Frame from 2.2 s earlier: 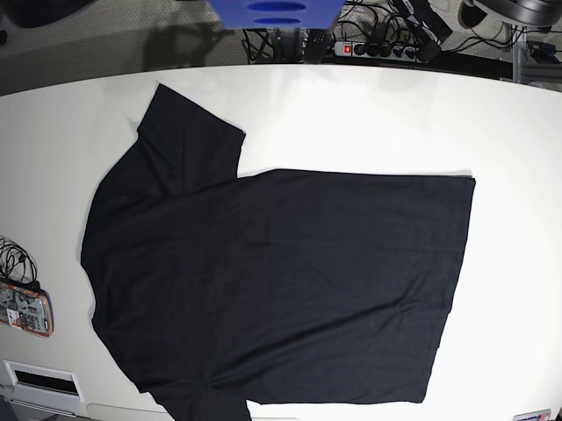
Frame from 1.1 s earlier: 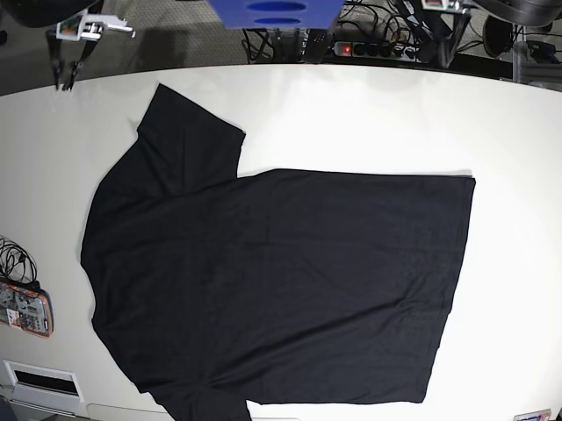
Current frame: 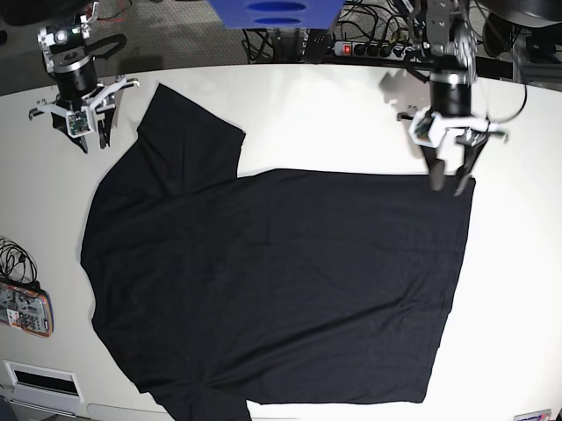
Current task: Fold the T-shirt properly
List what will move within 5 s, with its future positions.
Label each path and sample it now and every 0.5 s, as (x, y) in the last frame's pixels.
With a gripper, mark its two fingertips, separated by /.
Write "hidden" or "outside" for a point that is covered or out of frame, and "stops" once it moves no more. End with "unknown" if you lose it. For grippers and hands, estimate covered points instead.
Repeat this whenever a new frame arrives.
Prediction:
robot's left gripper: (456, 193)/(437, 189) (443, 192)/(431, 182) (441, 199)/(429, 189) (440, 197)/(429, 187) (442, 196)/(431, 186) (448, 199)/(436, 189) (447, 197)/(436, 187) (448, 198)/(436, 188) (473, 188)/(463, 177) (468, 179)/(460, 156) (461, 187)/(457, 164)
robot's right gripper: (94, 138)/(77, 142) (157, 118)/(143, 128) (192, 91)/(180, 103) (188, 80)/(175, 93) (187, 88)/(162, 113) (195, 107)/(168, 132) (165, 132)/(140, 156) (152, 135)/(151, 136) stops

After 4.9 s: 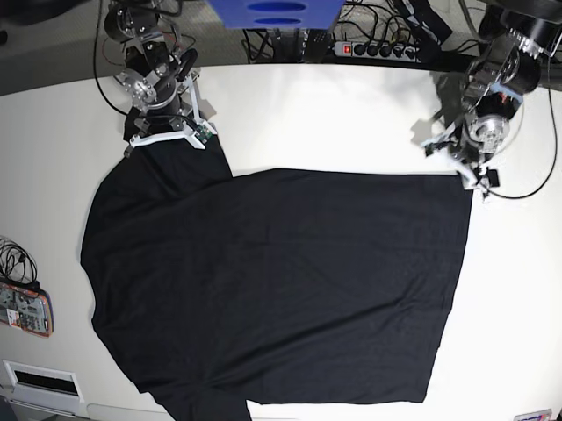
black T-shirt: (263, 275) (263, 275) (263, 275) (263, 275) (263, 287) (263, 306) (263, 309) (262, 314) stops
robot's left gripper: (463, 187)/(459, 164) (456, 200)/(453, 178) (450, 180)/(450, 179) (453, 200)/(452, 199) (453, 241)/(452, 240) (449, 294)/(448, 293) (435, 298)/(434, 297) (451, 298)/(450, 298) (452, 290)/(451, 289) (441, 300)/(440, 299) (438, 309)/(438, 307)
robot's right gripper: (152, 134)/(151, 135) (152, 119)/(151, 120) (151, 121)/(150, 122) (148, 142)/(147, 144) (120, 237)/(118, 238) (126, 253)/(125, 254) (129, 253)/(128, 253) (104, 272)/(103, 273) (105, 271)/(104, 272) (114, 284)/(113, 284) (115, 284)/(114, 285)

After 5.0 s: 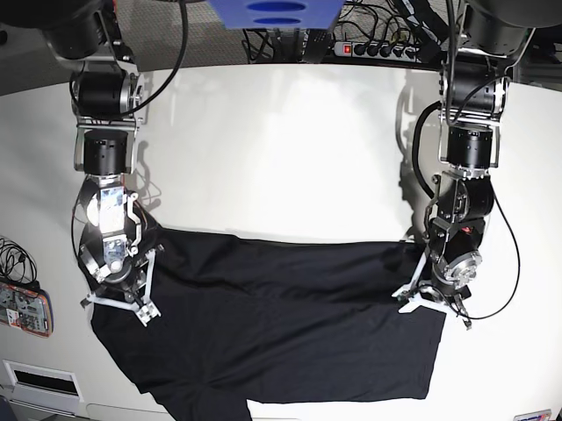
robot's left gripper: (438, 309)/(438, 307) (440, 319)/(440, 318) (440, 313)/(439, 312) (442, 312)/(441, 310) (462, 333)/(434, 298) (455, 314)/(408, 305) (431, 306)/(388, 287) (423, 291)/(386, 274) (427, 291)/(407, 284) (438, 306)/(418, 303) (429, 280)/(409, 277)
robot's right gripper: (115, 284)/(114, 285) (114, 280)/(113, 281) (129, 275)/(99, 291) (117, 319)/(74, 334) (144, 323)/(98, 335) (150, 304)/(105, 299) (154, 287)/(110, 283) (157, 272)/(113, 269) (156, 280)/(112, 276) (163, 271)/(120, 269) (176, 253)/(134, 253)

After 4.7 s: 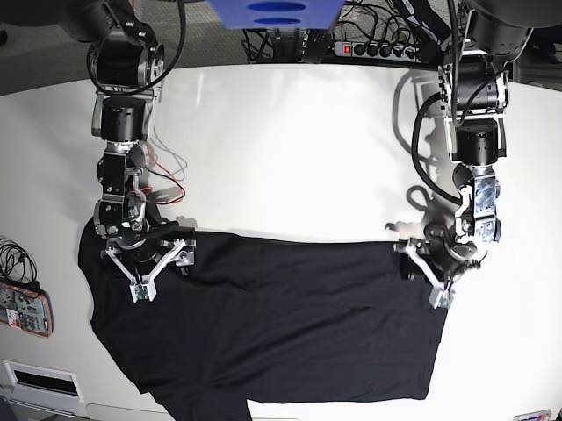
black T-shirt: (261, 315) (260, 313) (259, 311) (258, 307) (257, 305) (257, 305) (257, 305) (257, 305) (257, 305) (259, 299) (259, 285)
robot's left gripper: (428, 286)/(408, 283) (430, 275)/(410, 273) (434, 265)/(415, 262) (437, 250)/(418, 246) (460, 232)/(440, 229) (458, 302)/(437, 297) (435, 282)/(416, 277) (435, 275)/(416, 270) (437, 272)/(418, 268) (438, 265)/(419, 261) (446, 242)/(426, 239)
robot's right gripper: (177, 259)/(134, 259) (178, 246)/(137, 245) (178, 235)/(136, 235) (178, 225)/(136, 225) (178, 217)/(136, 217) (178, 216)/(136, 217) (178, 216)/(136, 217) (178, 216)/(136, 217) (179, 216)/(136, 217) (179, 216)/(136, 217) (180, 196)/(136, 198)

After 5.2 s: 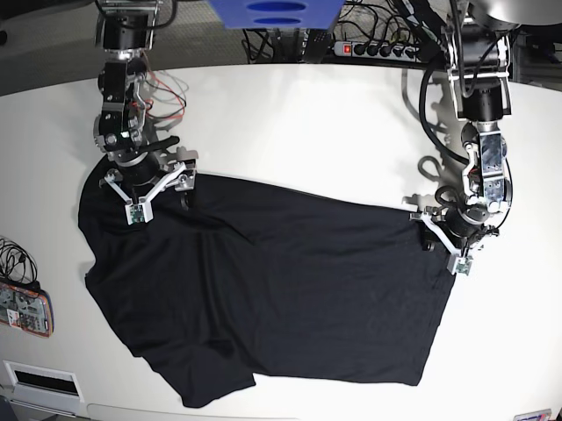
black T-shirt: (258, 278) (265, 256) (270, 233) (271, 217) (272, 202) (272, 198) (272, 194) (272, 191) stops
robot's left gripper: (446, 238)/(427, 234) (453, 191)/(432, 188) (452, 140)/(430, 135) (467, 126)/(446, 122) (472, 124)/(450, 120) (473, 120)/(451, 116) (474, 116)/(452, 112) (474, 117)/(453, 113) (475, 129)/(452, 124) (470, 141)/(447, 136) (458, 139)/(436, 134)
robot's right gripper: (179, 187)/(136, 190) (180, 169)/(135, 173) (181, 145)/(136, 151) (170, 126)/(125, 131) (170, 105)/(125, 111) (170, 99)/(124, 105) (170, 94)/(124, 101) (171, 88)/(125, 96) (173, 91)/(126, 101) (169, 95)/(121, 106) (153, 104)/(105, 113)

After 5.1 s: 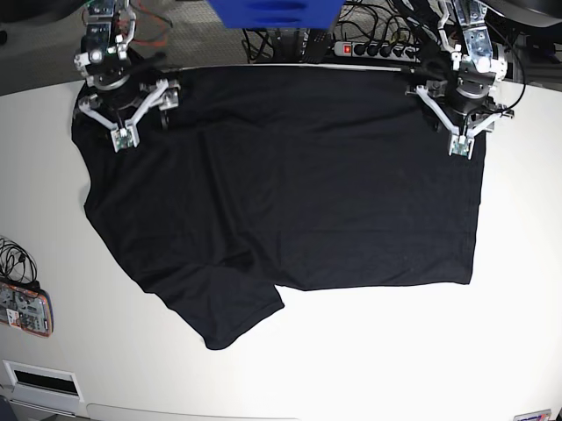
robot's left gripper: (461, 142)/(438, 137) (459, 143)/(436, 138) (460, 175)/(437, 171) (477, 244)/(453, 240) (493, 302)/(469, 300) (500, 316)/(481, 319) (474, 281)/(457, 284) (455, 272)/(438, 275) (443, 269)/(442, 269) stops
robot's right gripper: (154, 115)/(105, 124) (167, 141)/(118, 151) (176, 208)/(125, 218) (169, 264)/(115, 272) (196, 264)/(143, 284) (214, 267)/(160, 287) (212, 267)/(159, 286) (212, 267)/(159, 286) (212, 267)/(159, 286) (186, 294)/(136, 304) (176, 343)/(133, 336)

